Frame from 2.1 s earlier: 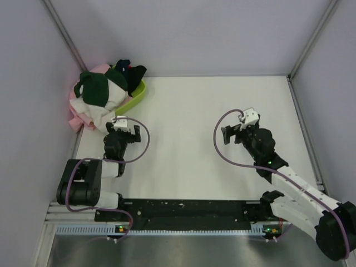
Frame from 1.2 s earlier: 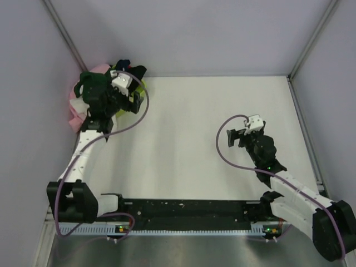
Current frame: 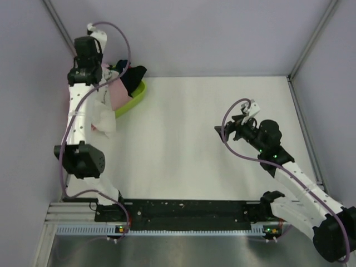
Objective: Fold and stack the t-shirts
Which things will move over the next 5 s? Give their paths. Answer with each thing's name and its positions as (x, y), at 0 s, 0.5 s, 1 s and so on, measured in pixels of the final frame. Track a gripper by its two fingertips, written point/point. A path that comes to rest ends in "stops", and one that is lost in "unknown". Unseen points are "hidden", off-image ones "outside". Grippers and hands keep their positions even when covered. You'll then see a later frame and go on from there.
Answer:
white t-shirt with green sleeves: (97, 95) (154, 132) (159, 155) (172, 152) (201, 143) (215, 140) (212, 131) (172, 117) (165, 129) (170, 130) (180, 117)
robot's left gripper: (88, 65)/(88, 65) (185, 78)/(197, 97) (158, 106)/(169, 121) (123, 157)/(135, 167) (152, 160)/(158, 175) (189, 176)/(185, 195) (180, 157)/(180, 157) (127, 57)/(134, 62) (122, 101)/(135, 113) (122, 160)/(128, 176) (126, 158)/(127, 160)
robot's right gripper: (216, 126)/(232, 116) (232, 105)/(250, 103) (215, 128)/(231, 126) (196, 159)/(196, 159) (236, 130)/(253, 133) (246, 144)/(265, 149) (244, 140)/(244, 140) (168, 123)/(173, 115) (199, 125)/(214, 119) (213, 146)/(221, 143) (224, 130)/(224, 130)

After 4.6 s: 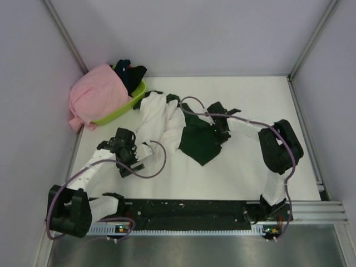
white t-shirt with green sleeves: (171, 129) (182, 114) (196, 109) (211, 103) (221, 42) (212, 94) (214, 123) (215, 128) (217, 124) (215, 118) (213, 115)
robot's left gripper: (121, 157)/(128, 174) (128, 159)/(128, 159) (105, 83)/(105, 83) (145, 62)/(145, 62) (143, 15)/(143, 15) (152, 114)/(155, 127) (139, 151)/(141, 167) (148, 163)/(148, 163) (149, 146)/(149, 146) (150, 132)/(150, 132) (151, 126)/(151, 126)
robot's right gripper: (217, 145)/(218, 145) (228, 121)/(228, 121) (303, 74)/(304, 74) (279, 33)/(279, 33) (324, 8)/(325, 8) (262, 130)/(263, 131) (252, 161)/(252, 161) (257, 161)/(257, 161) (260, 138)/(260, 138) (252, 115)/(252, 115) (256, 104)/(256, 104)

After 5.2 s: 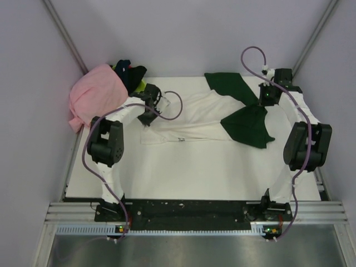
white t-shirt with green sleeves: (212, 113) (211, 112) (211, 112) (211, 113) (211, 115) (204, 133) (203, 136) stops
robot's left gripper: (146, 125)/(146, 125) (145, 119)/(146, 120) (133, 87)/(141, 93) (149, 134)/(153, 144) (148, 139)/(148, 139) (134, 158)/(134, 158) (127, 138)/(132, 148) (141, 144)/(143, 151) (142, 138)/(142, 138) (123, 126)/(129, 130) (151, 133)/(154, 140)
robot's right gripper: (258, 104)/(259, 104) (255, 99)/(255, 99) (253, 90)/(262, 92) (257, 130)/(265, 132) (264, 143)/(264, 143) (261, 161)/(261, 161) (265, 150)/(272, 156) (243, 145)/(244, 145) (243, 152)/(243, 152) (243, 151)/(244, 151) (242, 142)/(246, 143)

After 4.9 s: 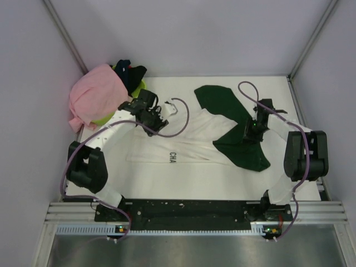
white t-shirt with green sleeves: (200, 134) (200, 134) (200, 134) (200, 133) (200, 133) (200, 133) (200, 133) (200, 133) (201, 129) (203, 113) (195, 147)
robot's left gripper: (152, 127)/(156, 134) (138, 156)/(141, 163) (139, 155)/(142, 161) (139, 155)/(142, 161) (138, 155)/(142, 161) (143, 131)/(148, 138) (143, 128)/(145, 133) (139, 133)/(140, 140) (138, 127)/(138, 127) (118, 99)/(118, 99) (123, 144)/(123, 144)
robot's right gripper: (242, 142)/(246, 143) (237, 138)/(245, 142) (241, 144)/(245, 146) (243, 135)/(244, 135) (242, 131)/(242, 131) (243, 135)/(243, 135) (243, 134)/(244, 134) (245, 134)/(245, 134) (249, 131)/(249, 131) (249, 128)/(250, 128) (224, 206)/(243, 209)

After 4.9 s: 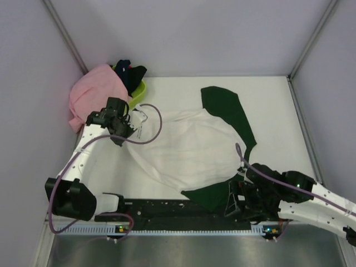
white t-shirt with green sleeves: (195, 147) (195, 147) (195, 147) (195, 147) (195, 147) (213, 125) stops
robot's left gripper: (122, 142)/(122, 142) (124, 149)/(124, 149) (125, 151)/(125, 151) (124, 179)/(124, 179) (125, 174)/(125, 174) (140, 153)/(140, 153) (142, 146)/(142, 146) (141, 144)/(141, 144) (141, 145)/(141, 145) (141, 145)/(141, 145) (136, 152)/(136, 152)
robot's right gripper: (225, 214)/(242, 216) (232, 175)/(241, 177) (237, 165)/(252, 170) (234, 109)/(250, 107) (233, 103)/(233, 103) (255, 86)/(255, 86) (259, 95)/(276, 98) (252, 155)/(260, 159) (252, 159)/(257, 162) (257, 160)/(257, 160) (268, 153)/(268, 153)

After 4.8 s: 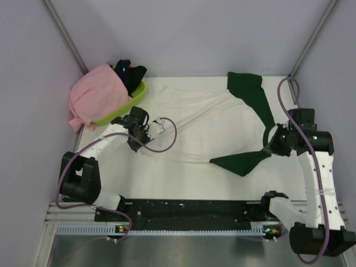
white t-shirt with green sleeves: (213, 122) (212, 123) (211, 124) (210, 124) (209, 120) (209, 119) (209, 119) (209, 119) (202, 122) stops
robot's left gripper: (138, 149)/(138, 149) (132, 161)/(132, 161) (134, 152)/(134, 152) (141, 139)/(141, 139) (141, 128)/(141, 128) (142, 124)/(143, 125) (138, 109)/(144, 116) (144, 142)/(145, 145) (132, 140)/(134, 151) (205, 98)/(206, 106) (238, 122)/(240, 131)
robot's right gripper: (266, 149)/(266, 149) (270, 145)/(271, 146) (273, 137)/(273, 137) (270, 113)/(270, 113) (269, 93)/(269, 93) (267, 92)/(267, 92) (261, 92)/(261, 92) (259, 92)/(260, 92) (253, 97)/(253, 97) (243, 98)/(244, 98) (242, 103)/(242, 103)

